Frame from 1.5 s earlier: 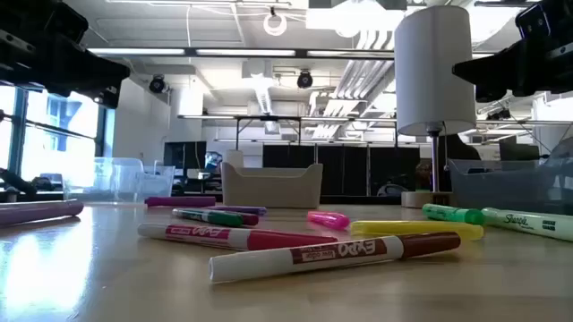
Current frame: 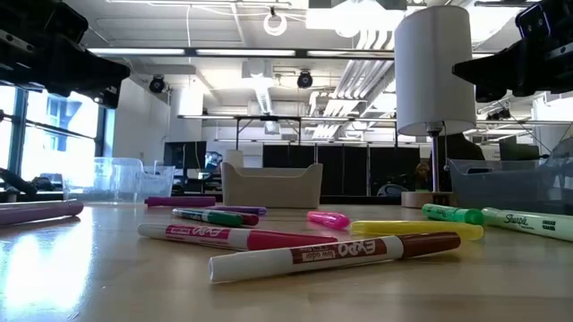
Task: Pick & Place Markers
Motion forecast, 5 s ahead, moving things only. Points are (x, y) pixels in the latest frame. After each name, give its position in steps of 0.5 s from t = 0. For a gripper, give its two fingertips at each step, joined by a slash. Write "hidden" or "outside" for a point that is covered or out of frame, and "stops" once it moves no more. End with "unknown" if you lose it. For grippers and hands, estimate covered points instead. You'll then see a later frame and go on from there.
robot's left gripper: (123, 73)/(123, 73) (123, 73)/(123, 73) (123, 73)/(123, 73) (123, 73)/(123, 73) (124, 63)/(124, 63) (159, 11)/(159, 11) (150, 53)/(150, 53) (110, 103)/(111, 100) (62, 143)/(84, 144) (22, 197)/(50, 201) (18, 220)/(48, 222)

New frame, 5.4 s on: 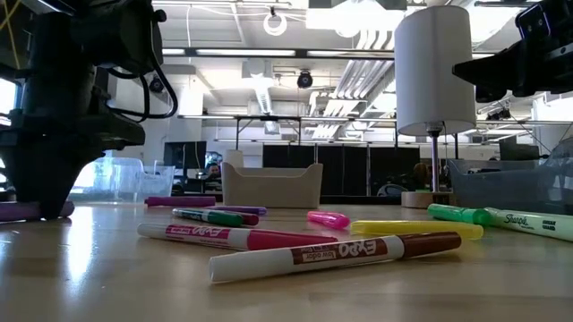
lavender highlighter: (26, 212) (28, 211) (43, 189) (98, 156) (154, 123) (141, 140) (128, 180) (130, 196) stops
robot's left gripper: (30, 221)/(39, 222) (37, 216)/(48, 216) (66, 194)/(75, 193) (143, 131)/(150, 129) (170, 128)/(175, 126) (153, 138)/(158, 137) (138, 156)/(148, 155) (158, 140)/(170, 136) (221, 90)/(230, 84) (258, 75)/(259, 73) (268, 64)/(268, 64)

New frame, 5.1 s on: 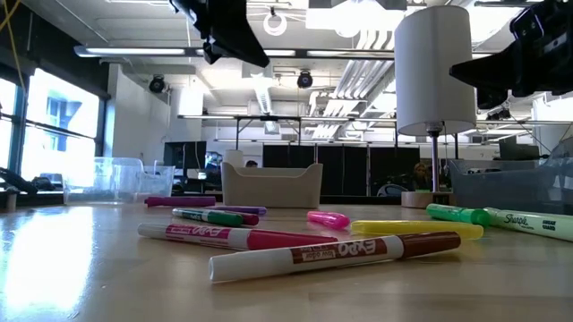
yellow highlighter: (416, 230) (416, 230) (416, 230) (416, 230) (416, 230) (414, 228) (398, 167) (308, 102) (271, 111) hidden hidden
robot's left gripper: (265, 66)/(265, 66) (211, 68)/(211, 68) (133, 29)/(133, 29) (117, 21)/(117, 21) (113, 20)/(113, 19) (107, 20)/(107, 20) (108, 19)/(108, 19) (126, 27)/(126, 27) (147, 38)/(147, 38) (146, 34)/(146, 34) (142, 33)/(142, 33)
robot's right gripper: (452, 69)/(452, 70) (418, 26)/(418, 26) (354, 55)/(354, 55) (387, 158)/(387, 159) (411, 223)/(408, 220) (409, 243)/(409, 241) (389, 169)/(389, 170) (293, 79)/(295, 81) (266, 106)/(267, 107) (275, 162)/(277, 162) (277, 150)/(283, 151)

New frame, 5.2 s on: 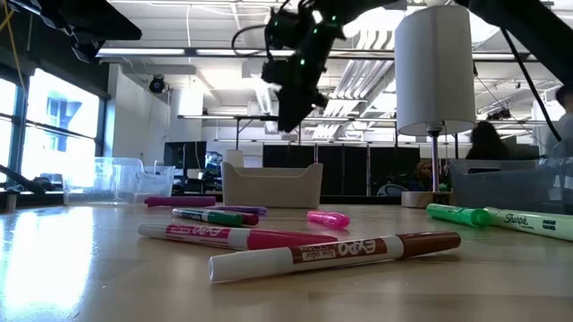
thin purple marker: (235, 210) (235, 210) (235, 210) (235, 210) (235, 210) (235, 210) (237, 210) (252, 191) (273, 145) (268, 134) (262, 164)
robot's left gripper: (140, 33)/(140, 33) (142, 39)/(140, 31) (144, 40)/(139, 23) (186, 56)/(188, 40) (224, 143)/(234, 135) (230, 206)/(240, 206) (234, 224)/(237, 224) (249, 213)/(251, 213) (286, 126)/(287, 125) (268, 140)/(269, 139) (263, 167)/(268, 165)
robot's right gripper: (280, 127)/(286, 129) (296, 81)/(297, 82) (354, 46)/(354, 46) (375, 36)/(375, 36) (389, 4)/(389, 4) (412, 7)/(412, 7) (418, 11)/(418, 11) (417, 13)/(417, 13) (415, 26)/(415, 26) (410, 42)/(410, 42) (405, 54)/(405, 55)

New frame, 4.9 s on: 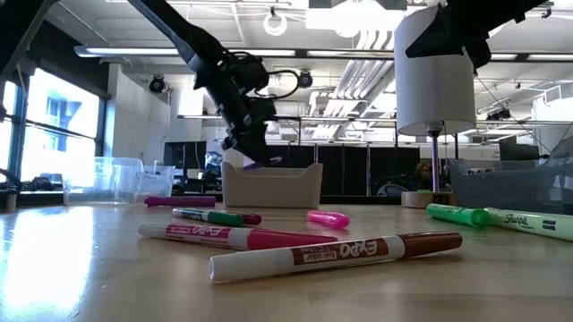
bright green highlighter: (457, 214) (457, 214) (457, 214) (457, 214) (457, 214) (457, 214) (457, 214) (449, 214) (439, 213) (428, 213) (403, 177)
robot's left gripper: (265, 166)/(267, 165) (269, 157)/(275, 153) (298, 90)/(299, 89) (268, 80)/(268, 80) (175, 89)/(175, 89) (139, 82)/(139, 82) (127, 87)/(127, 87) (122, 87)/(122, 87) (119, 92)/(119, 92) stops
robot's right gripper: (405, 54)/(405, 54) (403, 54)/(403, 54) (402, 51)/(402, 51) (403, 43)/(403, 43) (358, 36)/(358, 36) (351, 84)/(351, 84) (421, 138)/(422, 138) (463, 200)/(478, 196) (448, 231)/(465, 229) (437, 228)/(447, 226) (415, 185)/(423, 186)

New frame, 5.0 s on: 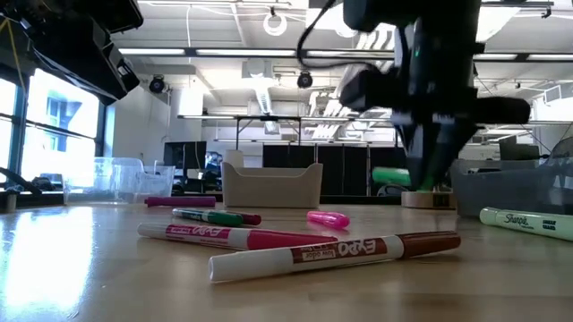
bright green highlighter: (403, 177) (327, 71) hidden hidden (269, 1) (273, 3) (249, 37) (173, 105) (123, 160) (118, 194) (118, 194)
robot's left gripper: (120, 92)/(120, 92) (180, 59)/(176, 50) (229, 13)/outside (250, 1)/outside outside outside (270, 23)/(272, 17) (174, 121)/(179, 118) (135, 163)/(141, 162) (137, 168)/(145, 167) (135, 169)/(144, 167)
robot's right gripper: (415, 185)/(423, 186) (323, 68)/(328, 72) outside outside outside/(270, 2) outside/(273, 9) outside/(299, 18) (314, 40)/(324, 54) (316, 48)/(331, 59) (314, 44)/(328, 56) (310, 40)/(321, 54)

